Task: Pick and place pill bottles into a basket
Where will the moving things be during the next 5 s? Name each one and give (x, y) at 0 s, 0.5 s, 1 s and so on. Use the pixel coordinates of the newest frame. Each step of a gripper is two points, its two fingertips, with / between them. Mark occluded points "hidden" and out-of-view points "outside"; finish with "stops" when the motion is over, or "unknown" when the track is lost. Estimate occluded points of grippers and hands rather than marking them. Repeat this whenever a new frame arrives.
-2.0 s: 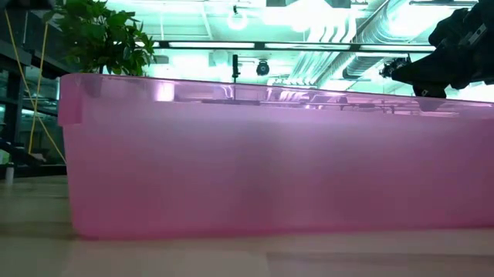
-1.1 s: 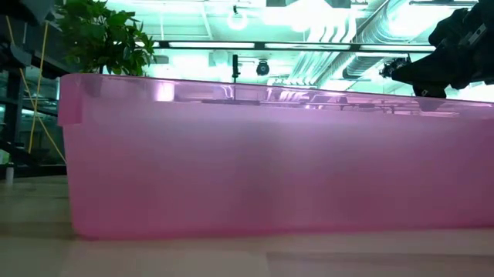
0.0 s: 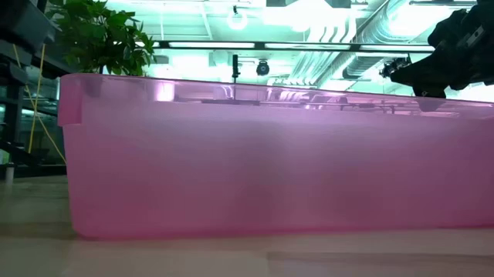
white pill bottle: hidden hidden hidden hidden (34, 71) (106, 51) (167, 50) (179, 82) hidden hidden hidden
robot's left gripper: outside outside outside outside (25, 76)/outside (140, 40)/(127, 16) (192, 41)/(186, 19) (207, 82)/(202, 64) (202, 114)/(196, 102) (200, 129)/(194, 119) (199, 130)/(192, 118)

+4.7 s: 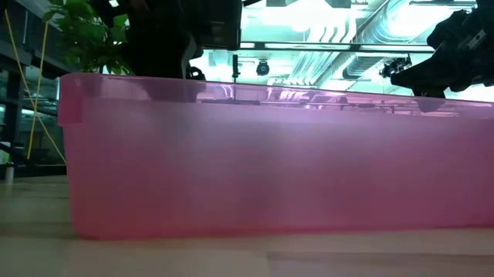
robot's left gripper: (200, 129)/(193, 119) (197, 130)/(189, 118) (208, 86)/(202, 70) (191, 81)/(189, 74) (186, 104)/(176, 99) (174, 127)/(161, 126) (186, 129)/(175, 128) (175, 147)/(163, 147) (169, 149)/(153, 149) (180, 138)/(155, 137) (172, 140)/(146, 138)

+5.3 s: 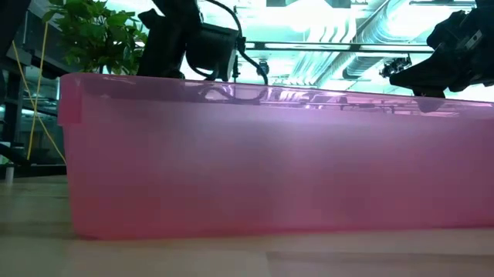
white pill bottle: hidden hidden hidden hidden hidden hidden hidden (200, 66) (194, 82) (188, 97) (183, 109)
robot's left gripper: (156, 152)/(127, 151) (166, 154)/(141, 155) (169, 155)/(150, 156) (164, 154)/(144, 155) (162, 154)/(146, 155) (153, 151)/(137, 152) (188, 116)/(176, 112) (214, 66)/(201, 53) (211, 69)/(195, 51) (197, 108)/(174, 93) (200, 118)/(177, 105)

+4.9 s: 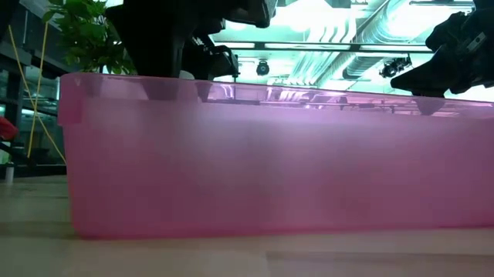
robot's left gripper: (200, 118)/(177, 106) (200, 122)/(175, 110) (203, 131)/(181, 122) (200, 142)/(175, 133) (194, 136)/(154, 122) (224, 74)/(198, 51) (262, 64)/(261, 44) (280, 75)/(284, 63) (281, 85)/(287, 76) (288, 111)/(292, 103) (279, 125)/(282, 118)

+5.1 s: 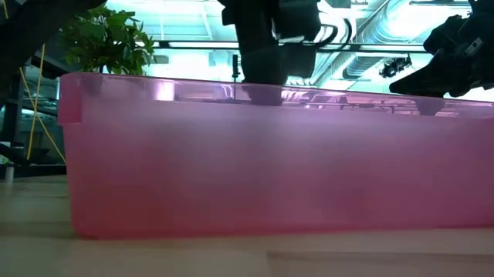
robot's left gripper: (277, 130)/(279, 123) (276, 142)/(280, 138) (281, 145)/(286, 142) (283, 165)/(288, 165) (281, 172)/(286, 173) (281, 172)/(286, 173) (281, 172)/(286, 172) (281, 172)/(285, 172) (280, 172)/(283, 172) (279, 172)/(282, 172) (269, 173)/(272, 173)

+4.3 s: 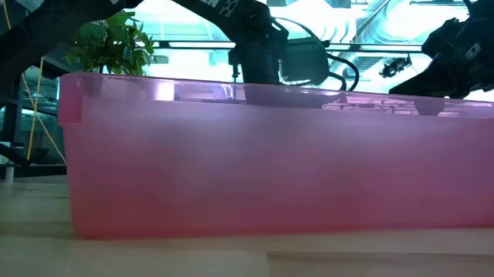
white pill bottle: hidden hidden hidden hidden hidden hidden (287, 81) (288, 63) (282, 49) (267, 33) (255, 22)
robot's left gripper: (279, 172)/(282, 172) (278, 172)/(281, 172) (264, 168)/(266, 167) (276, 146)/(280, 142) (275, 132)/(278, 127) (283, 113)/(286, 105) (294, 93)/(297, 82) (296, 83)/(299, 68) (291, 74)/(295, 55) (276, 62)/(277, 34) (267, 51)/(265, 16)

